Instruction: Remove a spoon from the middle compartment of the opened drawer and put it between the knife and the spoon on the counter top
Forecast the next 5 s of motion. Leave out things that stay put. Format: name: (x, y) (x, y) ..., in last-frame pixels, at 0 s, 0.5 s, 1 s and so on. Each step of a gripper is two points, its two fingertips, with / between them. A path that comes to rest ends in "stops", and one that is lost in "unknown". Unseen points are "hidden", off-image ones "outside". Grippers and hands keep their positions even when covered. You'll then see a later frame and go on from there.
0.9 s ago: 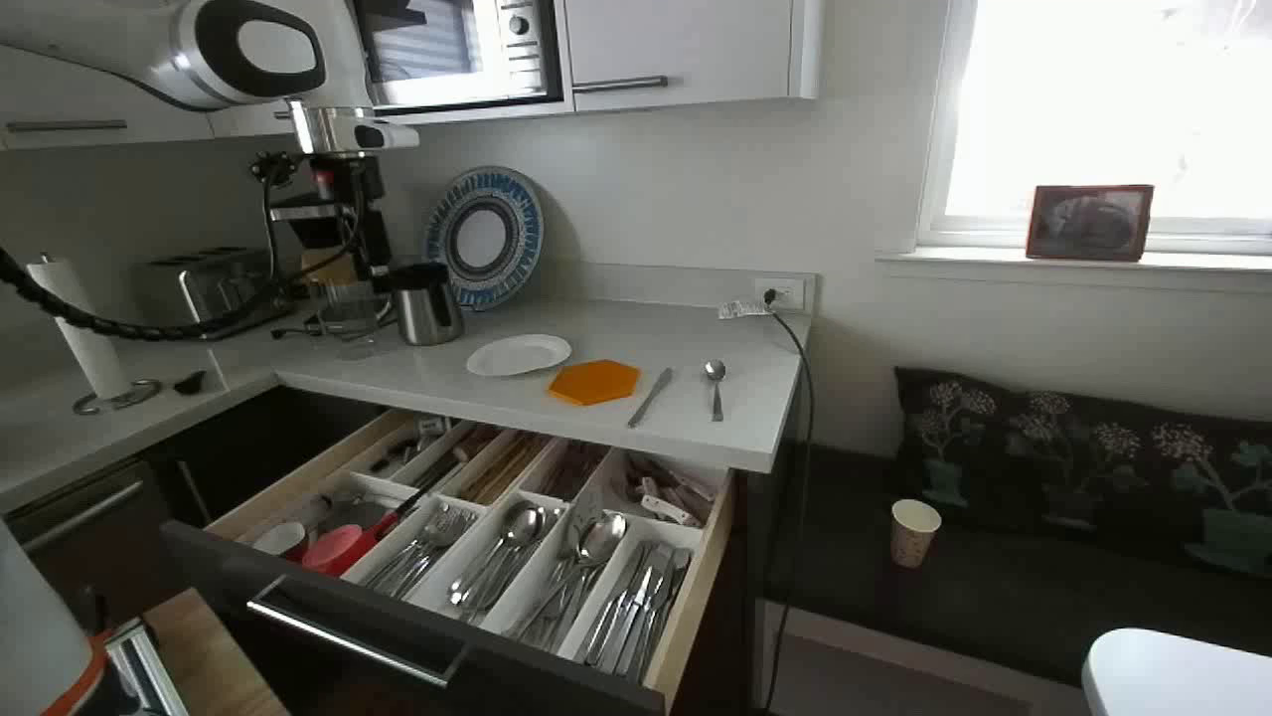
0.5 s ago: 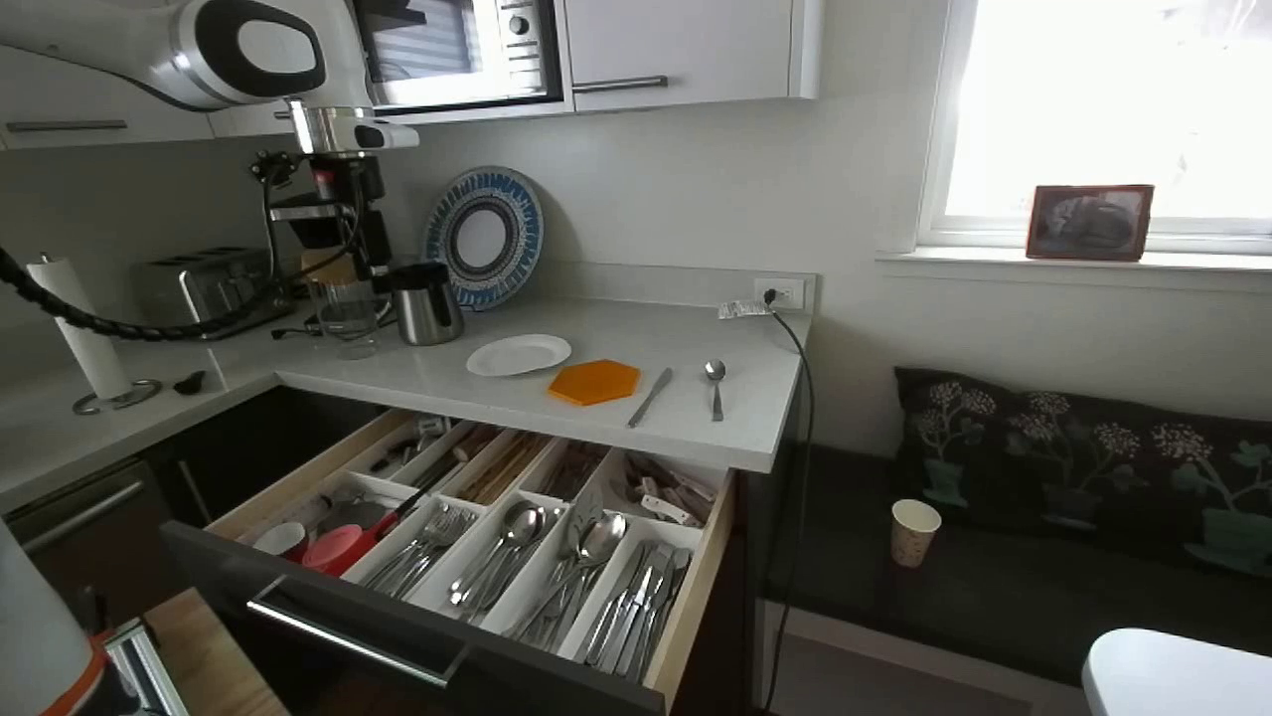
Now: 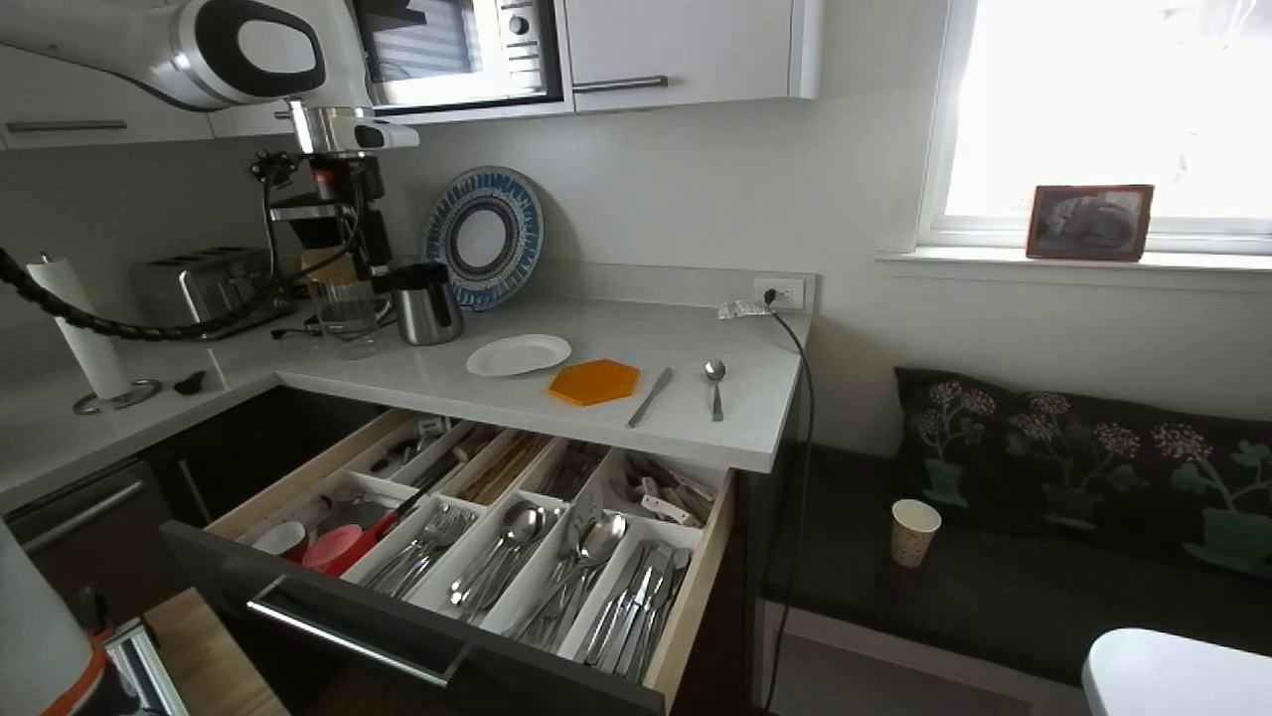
gripper: (386, 292)/(370, 281) (401, 317)/(375, 312) (426, 401)/(385, 396) (443, 466)/(401, 454) (446, 467)/(403, 457) (479, 510)/(434, 504) (511, 537)/(466, 529) (509, 557)/(484, 552) (511, 562)/(488, 557) (508, 561)/(497, 559) (507, 553)/(503, 552)

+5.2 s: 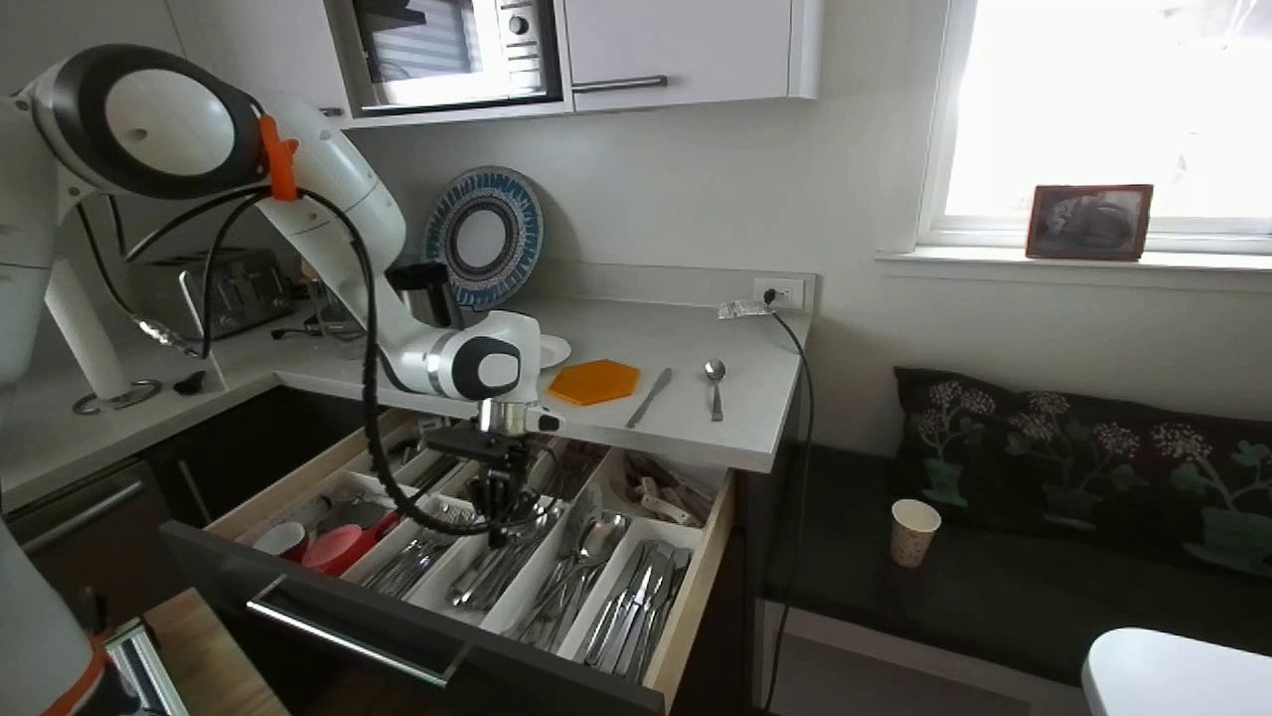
large metal spoon: (497, 545) (475, 519) (513, 467) (537, 440) (547, 432) (591, 396) (624, 387) (650, 393) (676, 398) stops
gripper: (501, 546)/(498, 545) (479, 530)/(475, 529) (516, 479)/(512, 478) (542, 441)/(539, 440) (553, 432)/(549, 431) (600, 382)/(596, 382) (652, 387)/(648, 388) (674, 391)/(670, 392) stops

